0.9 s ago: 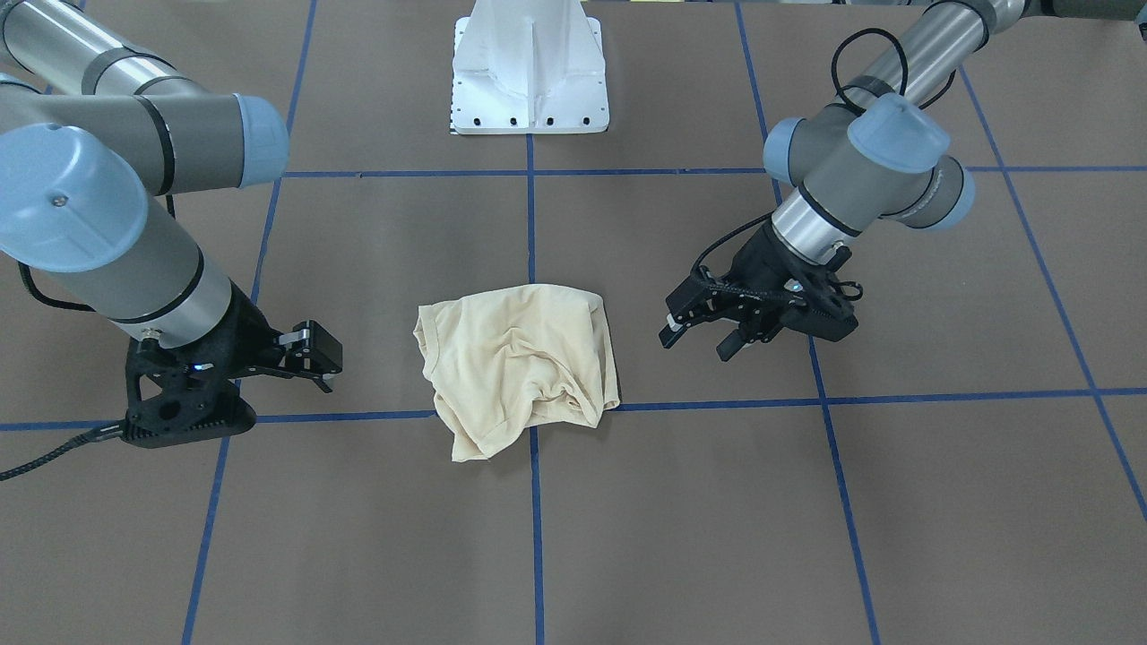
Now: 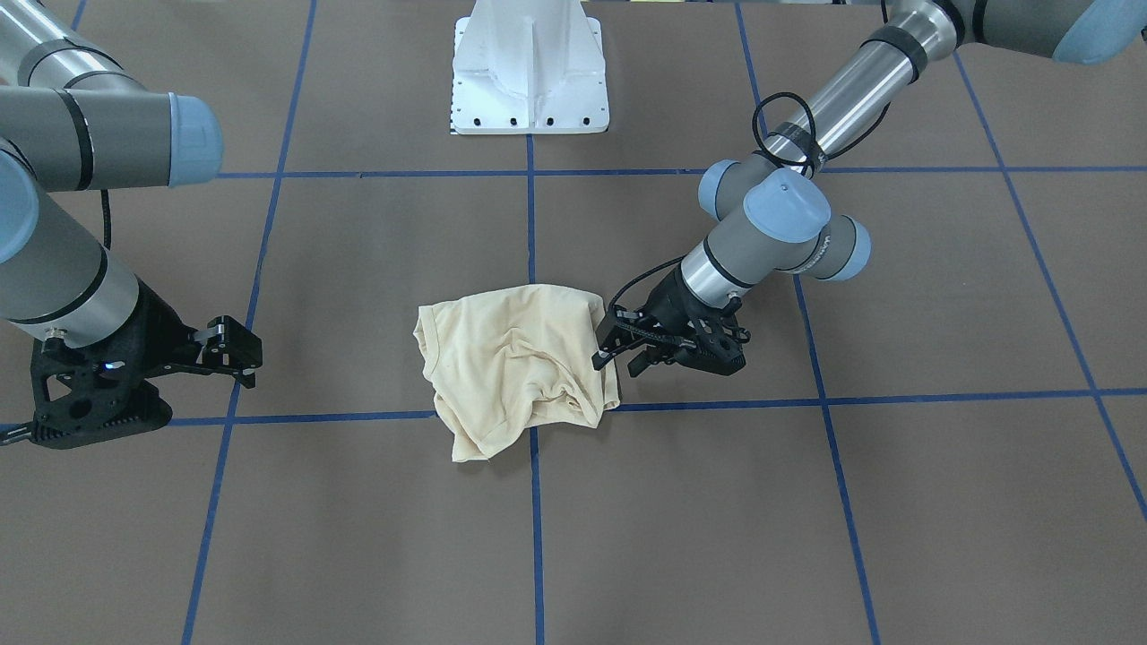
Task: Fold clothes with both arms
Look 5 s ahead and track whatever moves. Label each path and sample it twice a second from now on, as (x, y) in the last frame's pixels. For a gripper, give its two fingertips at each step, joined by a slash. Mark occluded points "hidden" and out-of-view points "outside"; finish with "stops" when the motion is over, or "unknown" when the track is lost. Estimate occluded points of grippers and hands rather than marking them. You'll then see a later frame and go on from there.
cream cloth garment: (516, 364) (516, 364) (516, 364) (517, 364) (545, 371) (575, 378) stops
robot's left gripper: (626, 373)/(592, 366) (609, 365)/(582, 358) (592, 361)/(582, 359) (589, 360)/(587, 360) (645, 383)/(643, 383) (671, 394)/(668, 394) (802, 400)/(756, 392) (1026, 376)/(966, 361) outside outside outside
robot's right gripper: (249, 380)/(161, 400) (251, 381)/(163, 400) (251, 381)/(163, 400) (253, 379)/(166, 398) (256, 378)/(170, 397) (259, 377)/(174, 395) (246, 380)/(158, 398) (162, 365)/(67, 384) outside outside outside

